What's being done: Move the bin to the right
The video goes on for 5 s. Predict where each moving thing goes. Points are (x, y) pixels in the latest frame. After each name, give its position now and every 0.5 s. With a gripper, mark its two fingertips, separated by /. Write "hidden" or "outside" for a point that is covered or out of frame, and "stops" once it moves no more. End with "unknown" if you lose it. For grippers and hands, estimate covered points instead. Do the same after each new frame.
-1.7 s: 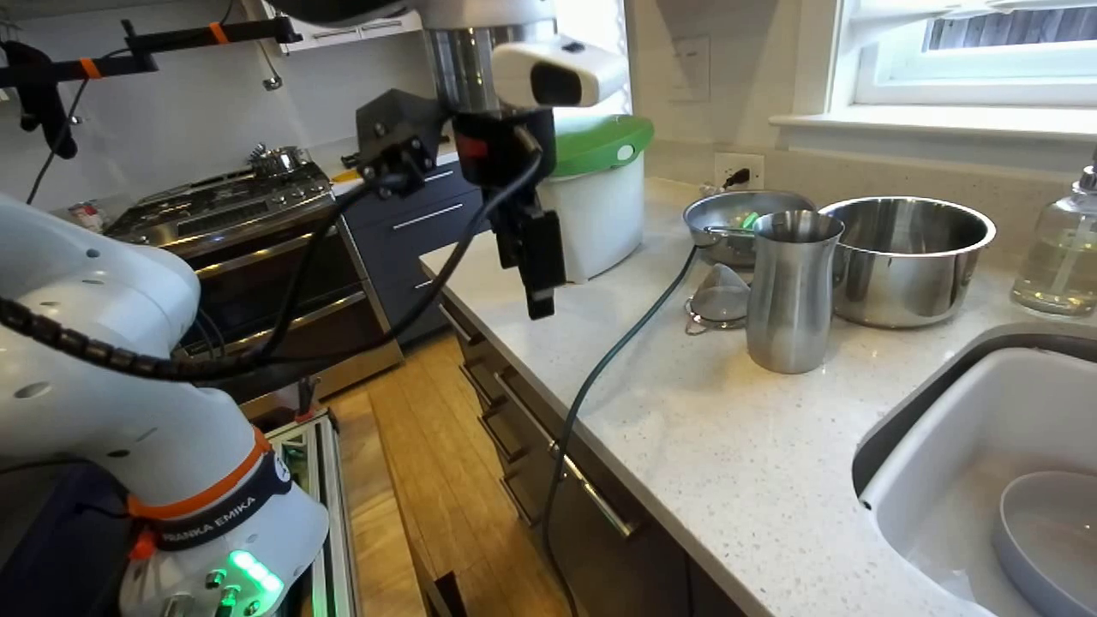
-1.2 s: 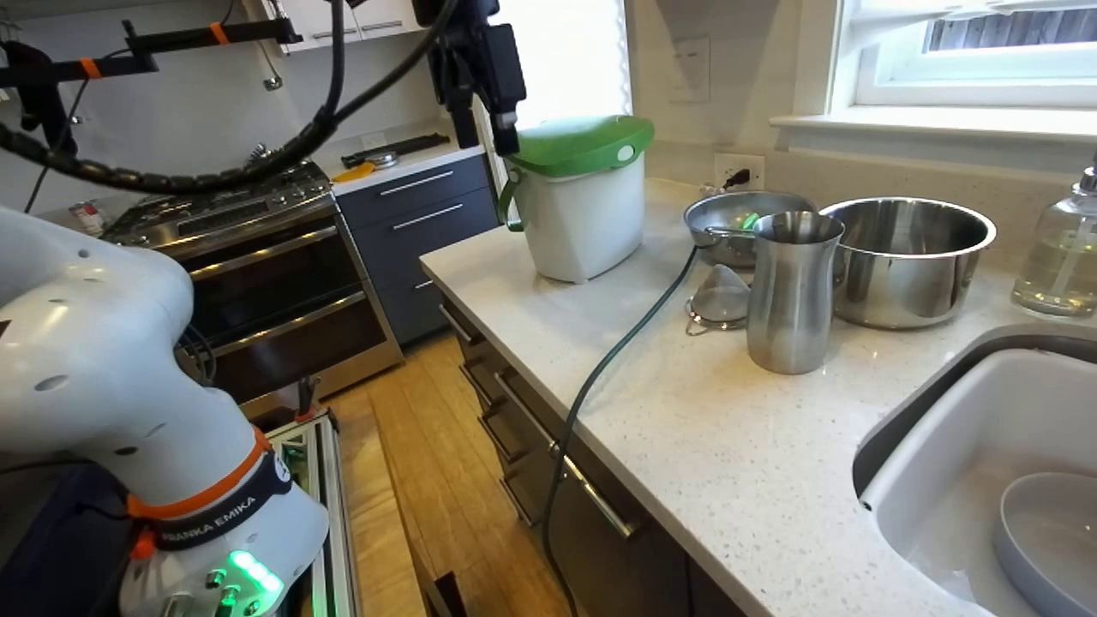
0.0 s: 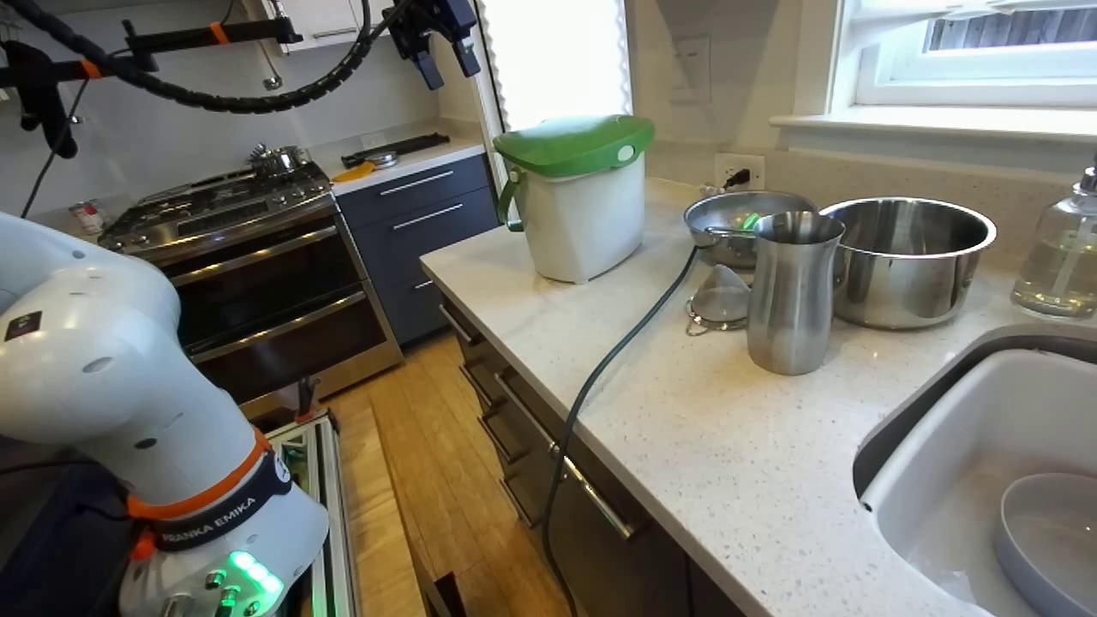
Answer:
white bin with green lid: (578, 195) (578, 195) (578, 195) (578, 195) (578, 195) (579, 195) (580, 195) (586, 195) (595, 197) (608, 200) (612, 201)
gripper: (473, 74)/(439, 88) (478, 66)/(446, 80) (482, 70)/(452, 82) (500, 100)/(467, 114) (518, 111)/(484, 132) (526, 113)/(492, 139) (530, 114)/(496, 142) (537, 115)/(503, 143) (548, 125)/(513, 151) (558, 121)/(523, 149) (564, 132)/(530, 159)

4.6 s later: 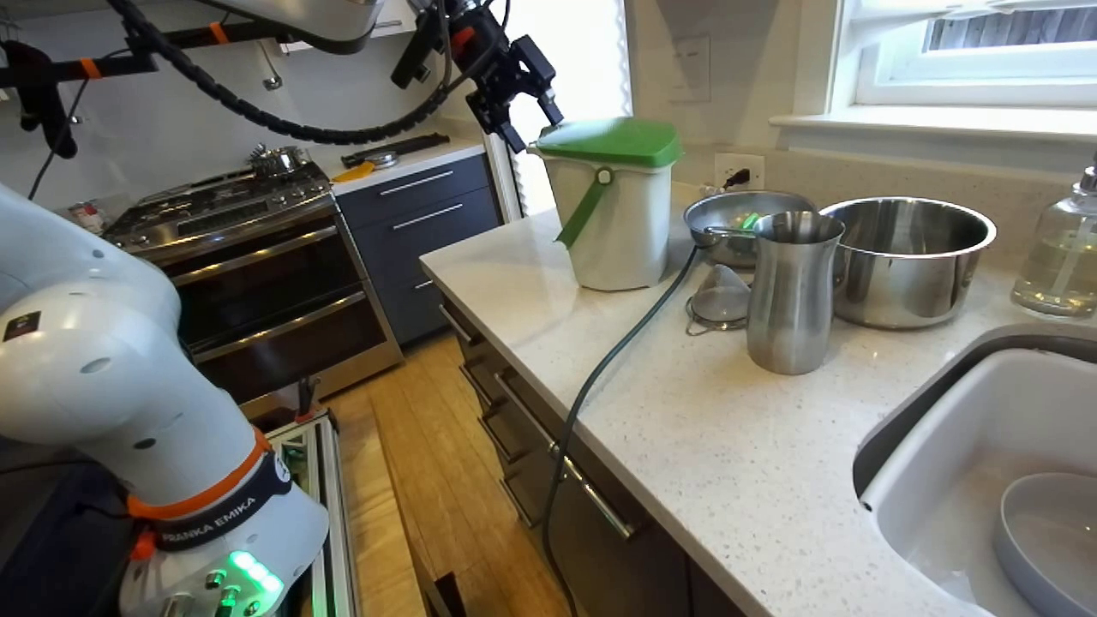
gripper: (558, 122)/(524, 150) (566, 133)/(533, 160) (572, 132)/(540, 159) (549, 99)/(512, 127) (533, 72)/(496, 97) (555, 89)/(526, 104) (580, 95)/(553, 112) (589, 104)/(562, 120) (586, 115)/(557, 133) (579, 114)/(550, 137) (580, 113)/(549, 138)

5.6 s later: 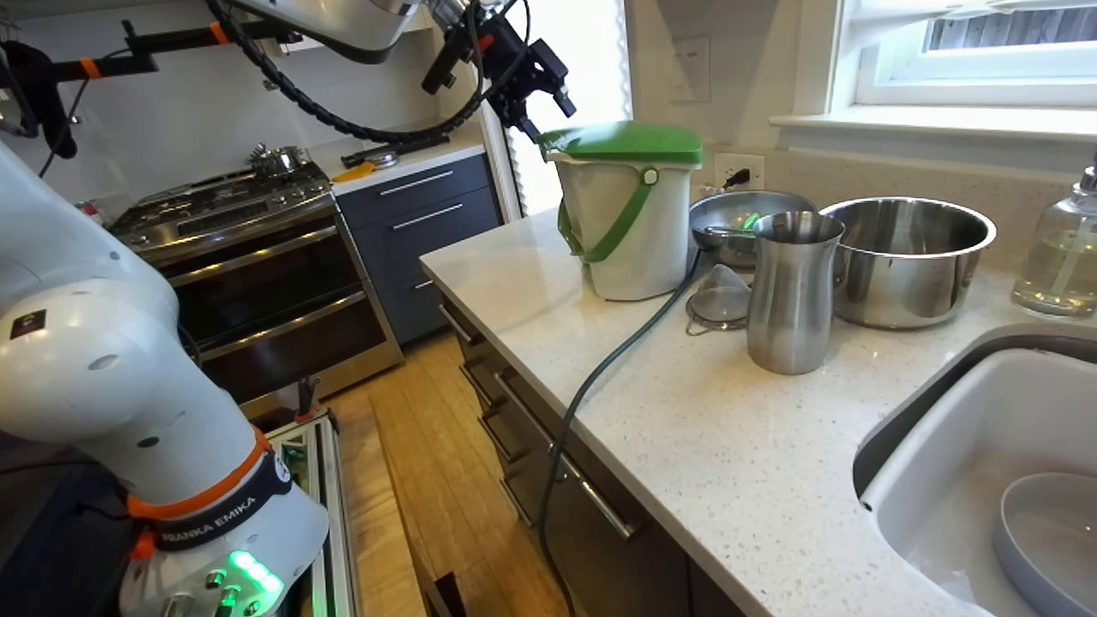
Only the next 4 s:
gripper: (572, 114)/(541, 140) (567, 117)/(534, 144) (562, 120)/(529, 149) (554, 125)/(522, 149) (532, 90)/(500, 109) (511, 2)/(477, 31) outside outside outside

